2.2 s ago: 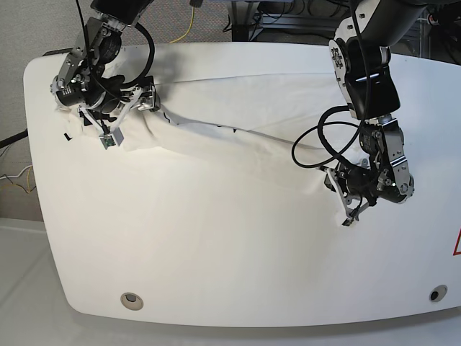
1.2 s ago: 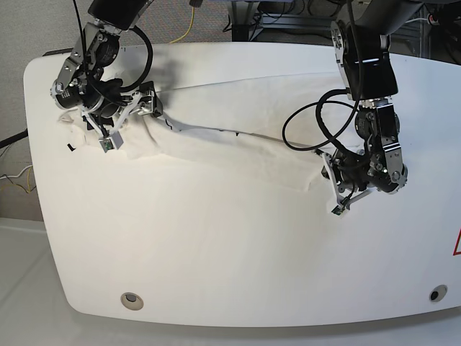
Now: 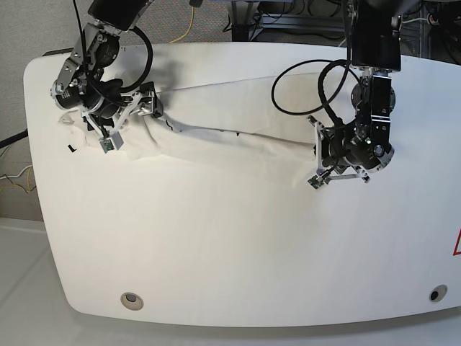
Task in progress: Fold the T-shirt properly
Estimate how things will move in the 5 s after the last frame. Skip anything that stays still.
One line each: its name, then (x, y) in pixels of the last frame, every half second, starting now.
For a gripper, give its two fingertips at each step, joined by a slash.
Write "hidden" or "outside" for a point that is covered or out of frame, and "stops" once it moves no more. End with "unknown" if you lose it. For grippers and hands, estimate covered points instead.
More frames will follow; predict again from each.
white T-shirt: (231, 125) (228, 120) (227, 118) (226, 116) stops
robot's left gripper: (317, 157)/(316, 156) (319, 137)/(318, 135) (337, 135)/(336, 133) (335, 126)/(334, 124) (347, 113)/(347, 112) (354, 102)/(353, 100) (358, 100)/(357, 99) (357, 101)/(357, 99) (362, 118)/(355, 93) (356, 125)/(347, 96) (363, 154)/(344, 128)

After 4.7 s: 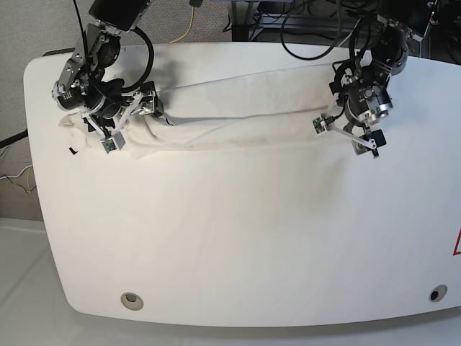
robot's left gripper: (353, 138)/(341, 109) (369, 154)/(346, 132) (370, 151)/(344, 134) (370, 161)/(341, 146) (357, 173)/(328, 159) (383, 182)/(352, 172) (384, 176)/(353, 168) (365, 150)/(337, 146) (356, 155)/(347, 154) (349, 157)/(347, 156) (340, 165)/(339, 164)

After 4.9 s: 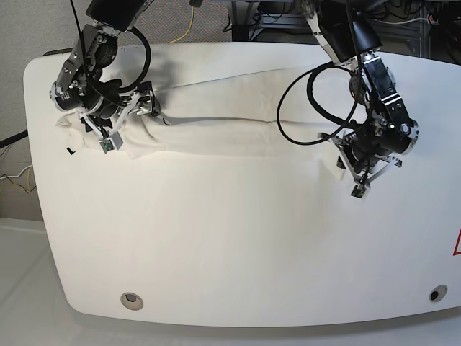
white T-shirt: (229, 118) (228, 117) (224, 116) (222, 115) (220, 115) (220, 114) (222, 113) (223, 112) (223, 111) (219, 108) (213, 105)
robot's left gripper: (344, 168)/(342, 168) (334, 156)/(333, 155) (315, 137)/(313, 136) (303, 122)/(301, 121) (306, 115)/(304, 114) (311, 110)/(309, 108) (313, 108)/(312, 106) (320, 107)/(319, 106) (319, 104)/(317, 102) (319, 116)/(301, 94) (300, 114)/(281, 93)
robot's right gripper: (155, 109)/(120, 116) (154, 110)/(119, 117) (153, 115)/(118, 121) (154, 120)/(119, 126) (151, 122)/(117, 127) (150, 122)/(115, 128) stops

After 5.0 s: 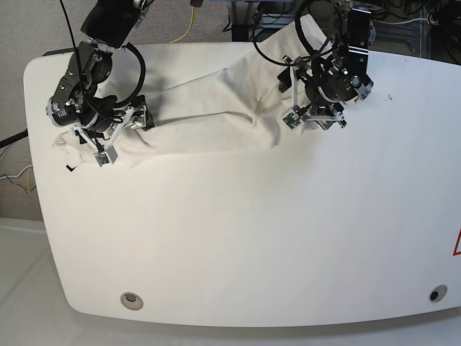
white T-shirt: (213, 105) (215, 105) (215, 105) (215, 105) (214, 104) (215, 102) (221, 106) (226, 111) (228, 112) stops
robot's left gripper: (300, 114)/(281, 93) (321, 140)/(301, 119) (342, 140)/(321, 119) (308, 133)/(297, 122) (276, 101)/(275, 100) (270, 72)/(269, 71) (293, 76)/(292, 75) (314, 87)/(313, 86) (320, 100)/(319, 99) (331, 127)/(330, 126) (325, 126)/(325, 125)
robot's right gripper: (148, 121)/(113, 127) (148, 121)/(113, 126) (148, 121)/(113, 127) (148, 121)/(113, 126) (148, 120)/(112, 126) (147, 120)/(112, 126) (147, 119)/(112, 125) (148, 114)/(113, 120) (151, 112)/(117, 118) (155, 114)/(120, 119) (158, 117)/(123, 122)

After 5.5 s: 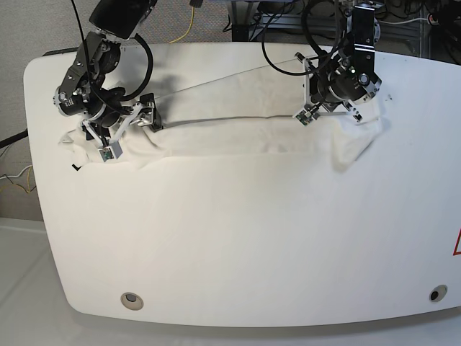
white T-shirt: (230, 115) (230, 115) (229, 127) (228, 130) (227, 130) (236, 133) (243, 133) (247, 131) stops
robot's left gripper: (309, 96)/(308, 95) (309, 91)/(308, 90) (306, 114)/(305, 113) (305, 122)/(304, 121) (308, 124)/(307, 124) (326, 128)/(325, 127) (339, 130)/(338, 129) (364, 138)/(363, 137) (369, 171)/(368, 170) (402, 164)/(401, 163) (443, 151)/(430, 146)
robot's right gripper: (159, 120)/(124, 125) (159, 120)/(124, 124) (159, 120)/(124, 125) (159, 120)/(124, 125) (155, 119)/(119, 125) (156, 126)/(119, 136) (155, 126)/(119, 136) (156, 126)/(119, 136) (156, 125)/(119, 136) (154, 125)/(118, 136) (146, 137)/(108, 149)

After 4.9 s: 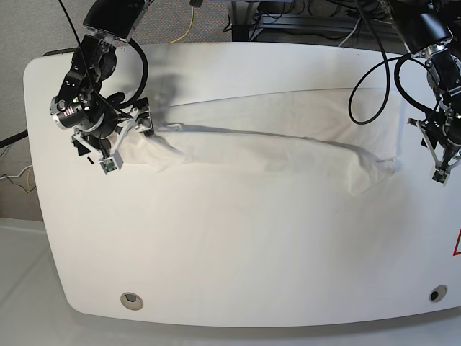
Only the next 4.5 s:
robot's left gripper: (442, 153)/(431, 149) (447, 143)/(432, 137) (433, 126)/(419, 122) (427, 124)/(414, 122) (416, 127)/(402, 124) (430, 140)/(416, 136) (438, 144)/(423, 141) (422, 154)/(407, 151) (398, 146)/(383, 144) (407, 137)/(393, 135)
robot's right gripper: (148, 134)/(110, 146) (139, 141)/(99, 155) (136, 138)/(97, 151) (136, 138)/(96, 152) (133, 138)/(94, 152) (120, 142)/(108, 146) (115, 141)/(113, 142) (115, 140)/(114, 140) (116, 135)/(115, 136) (124, 129)/(123, 130)

